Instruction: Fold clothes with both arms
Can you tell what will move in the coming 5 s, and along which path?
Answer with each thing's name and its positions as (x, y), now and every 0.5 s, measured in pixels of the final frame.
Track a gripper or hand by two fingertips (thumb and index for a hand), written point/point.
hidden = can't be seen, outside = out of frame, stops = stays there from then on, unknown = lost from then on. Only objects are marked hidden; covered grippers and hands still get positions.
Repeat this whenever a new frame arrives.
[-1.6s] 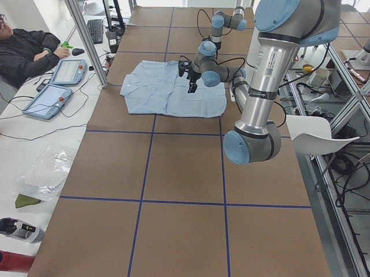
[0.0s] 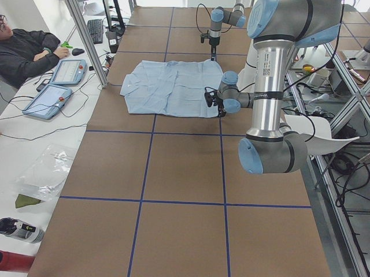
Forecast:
light blue shirt: (173, 89) (173, 89) (173, 89) (173, 89) (173, 89) (172, 89) (170, 88) (168, 88) (165, 88) (163, 88) (160, 87)
human hand on the left: (36, 56)/(34, 61) (36, 56)/(34, 61) (34, 54)/(32, 57) (27, 46)/(25, 46) (20, 38)/(18, 35) (16, 34)/(14, 28) stops
robot's left gripper: (218, 116)/(215, 106) (218, 118)/(215, 109) (218, 118)/(215, 112) (218, 118)/(216, 113) (217, 114)/(217, 114) (213, 112)/(213, 112) (208, 110)/(208, 110) (207, 106)/(207, 106) (203, 104)/(203, 104) (195, 99)/(195, 99) (183, 92)/(183, 92)
robot's right gripper: (212, 61)/(212, 61) (212, 60)/(212, 60) (212, 60)/(212, 60) (212, 60)/(212, 60) (211, 60)/(211, 60) (208, 57)/(208, 57) (206, 56)/(206, 55) (203, 53)/(203, 53) (199, 49)/(199, 49) (194, 48)/(194, 48) (184, 45)/(184, 45)

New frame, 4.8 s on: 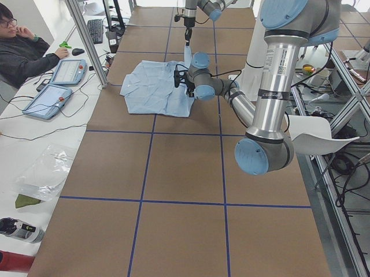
light blue shirt: (161, 88) (158, 86) (156, 85) (154, 84) (153, 84) (151, 83) (151, 83) (150, 84) (151, 86) stops
robot's left gripper: (188, 94)/(188, 94) (174, 90)/(174, 90) (159, 89)/(159, 89) (143, 95)/(143, 95) (134, 99)/(134, 99) (131, 105)/(131, 104) (130, 104)/(130, 104) (130, 104)/(130, 104) (130, 109)/(130, 100) (131, 110)/(131, 96) (133, 109)/(132, 95)
robot's right gripper: (188, 46)/(188, 46) (177, 42)/(177, 42) (166, 40)/(166, 40) (156, 42)/(156, 42) (148, 44)/(148, 44) (144, 46)/(144, 46) (142, 47)/(142, 47) (142, 48)/(142, 48) (141, 51)/(144, 49) (148, 55)/(153, 50) (162, 58)/(165, 53)

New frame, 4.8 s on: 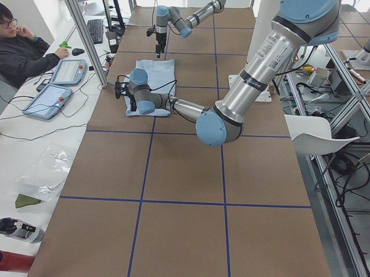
light blue shirt: (151, 88) (151, 88) (151, 88) (153, 87) (157, 84) (166, 80) (182, 74) (193, 71) (196, 71) (200, 71) (203, 71)
human hand on the right: (64, 48)/(69, 52) (64, 48)/(69, 52) (64, 48)/(69, 52) (61, 46)/(65, 50) (54, 40)/(58, 44) (49, 38)/(54, 43) (49, 42)/(53, 46) (48, 44)/(53, 48) (48, 43)/(53, 48) (48, 43)/(52, 48) (52, 44)/(57, 48)
human hand on the left: (17, 32)/(14, 27) (17, 32)/(14, 27) (18, 32)/(16, 26) (25, 32)/(24, 29) (39, 41)/(40, 44) (44, 45)/(48, 51) (38, 41)/(44, 45) (35, 39)/(42, 41) (35, 39)/(42, 41) (35, 39)/(42, 41) (31, 37)/(36, 36)
robot's left gripper: (132, 109)/(132, 95) (133, 108)/(133, 95) (133, 108)/(133, 94) (133, 108)/(133, 94) (133, 109)/(133, 95) (134, 110)/(134, 96) (136, 111)/(135, 97) (138, 112)/(137, 98) (140, 109)/(140, 95) (165, 99)/(163, 85) (187, 93)/(183, 81)
robot's right gripper: (159, 58)/(163, 53) (166, 60)/(170, 55) (169, 63)/(172, 58) (171, 62)/(172, 62) (178, 57)/(178, 57) (192, 51)/(192, 51) (215, 48)/(215, 48) (240, 54)/(240, 54) (240, 57)/(238, 54) (218, 50)/(217, 48) (205, 44)/(205, 43)

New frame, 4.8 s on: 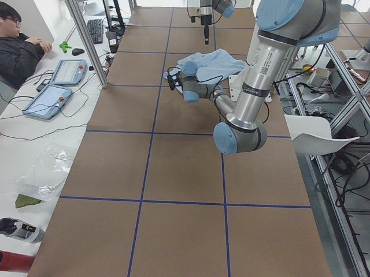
light blue shirt: (203, 71) (203, 71) (203, 71) (203, 71) (202, 71) (200, 72) (191, 76) (181, 81) (175, 83) (174, 84) (173, 85)
human hand on the right: (47, 43)/(52, 47) (63, 47)/(69, 48) stops
human hand on the left: (35, 39)/(42, 41) (23, 31)/(21, 26) (19, 30)/(16, 25) (17, 32)/(14, 26) stops
robot's left gripper: (183, 94)/(180, 81) (189, 94)/(186, 84) (190, 96)/(187, 87) (190, 97)/(187, 89) (189, 94)/(188, 91) (182, 91)/(182, 91) (161, 94)/(161, 93) (143, 94)/(143, 94) (134, 91)/(134, 91) (132, 92)/(132, 90) (136, 97)/(135, 86)
robot's right gripper: (207, 45)/(207, 44) (203, 44)/(203, 43) (202, 44)/(203, 43) (202, 45)/(203, 43) (201, 45)/(202, 43) (200, 44)/(201, 42) (196, 42)/(198, 41) (193, 42)/(195, 41) (192, 43)/(193, 41) (191, 44)/(193, 42) (190, 52)/(192, 48)

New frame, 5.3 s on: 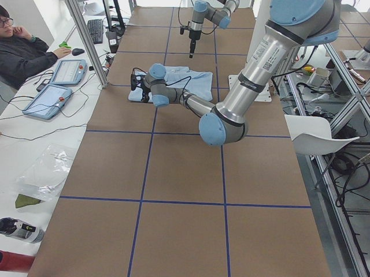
robot's left gripper: (142, 100)/(142, 87) (152, 95)/(152, 82) stops
robot's right gripper: (191, 58)/(191, 53) (195, 72)/(193, 64) (200, 78)/(197, 70) (200, 77)/(197, 69) (196, 73)/(193, 64) (194, 65)/(191, 57) (188, 62)/(185, 54) (182, 70)/(179, 61) (183, 74)/(179, 65) stops

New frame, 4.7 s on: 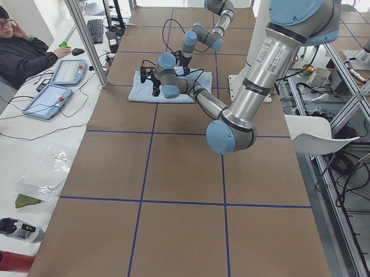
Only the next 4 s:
robot's right gripper: (184, 76)/(181, 67) (184, 75)/(180, 66) (181, 70)/(177, 61) (176, 60)/(172, 51) (170, 59)/(166, 51) (163, 68)/(159, 60) (165, 72)/(161, 64) stops

